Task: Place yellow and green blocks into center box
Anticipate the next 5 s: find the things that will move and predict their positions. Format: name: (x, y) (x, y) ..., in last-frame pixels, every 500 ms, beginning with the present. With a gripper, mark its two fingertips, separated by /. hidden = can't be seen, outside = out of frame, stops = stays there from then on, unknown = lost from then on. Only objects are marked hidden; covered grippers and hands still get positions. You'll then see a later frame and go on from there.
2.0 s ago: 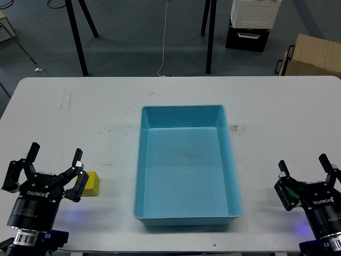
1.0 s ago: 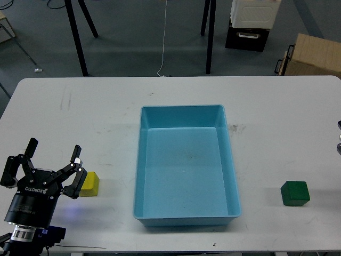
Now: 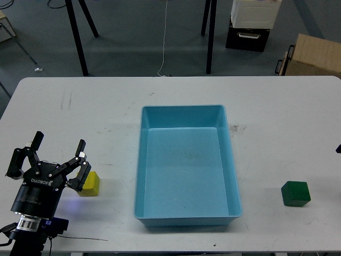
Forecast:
green block: (296, 194) (296, 194) (296, 194) (296, 194) (296, 195) (288, 185) (279, 173) (200, 163) (180, 177) (178, 180) (178, 180)
robot's left gripper: (45, 133)/(84, 142) (50, 137)/(88, 146) (52, 137)/(90, 146) (51, 140)/(89, 148) (52, 144)/(89, 152) (52, 145)/(89, 153) (52, 145)/(89, 153) (52, 145)/(89, 153) (52, 143)/(89, 151) stops
robot's right gripper: (340, 145)/outside outside (307, 150)/(337, 163) (277, 171)/(308, 172) (275, 182)/(306, 181) (282, 185)/(300, 185) (284, 187)/(285, 187) (190, 142)/(194, 142) (168, 169)/(197, 166) (188, 52)/(211, 75) outside/(274, 4)

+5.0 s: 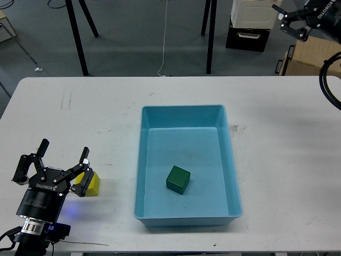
yellow block: (87, 183) (87, 183) (87, 183) (87, 183) (87, 183) (87, 183) (87, 183) (87, 183) (107, 150) (131, 111) (177, 156)
robot's left gripper: (51, 141)/(88, 149) (47, 131)/(85, 140) outside/(7, 93) outside/(44, 24) (156, 80)/(129, 97) (108, 152)/(78, 145) (99, 168)/(70, 163) (104, 176)/(76, 171) (80, 180)/(80, 180) (119, 116)/(119, 116) (177, 149)/(176, 149)
robot's right gripper: outside/(270, 3) outside/(325, 97) outside/(327, 139) outside/(320, 141) outside/(308, 142) outside/(308, 143) outside/(308, 143) outside/(308, 145) outside/(307, 146) outside/(308, 146) outside/(311, 147)

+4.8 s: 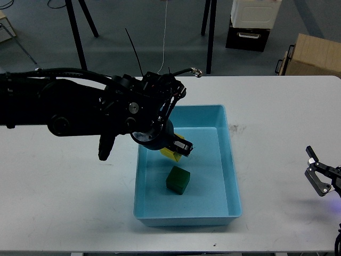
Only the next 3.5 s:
yellow block: (173, 148) (186, 174) (181, 178) (181, 176) stops
robot's left gripper: (171, 132)/(171, 132) (193, 170)/(185, 165) (197, 180)/(169, 164) (189, 107)/(158, 104) outside/(153, 30) (5, 11)/(57, 34) (24, 141)/(65, 151) unknown
robot's right gripper: outside/(309, 147) outside/(312, 148) outside/(312, 149) outside/(310, 149) outside/(311, 138) outside/(313, 138) outside/(310, 155) unknown

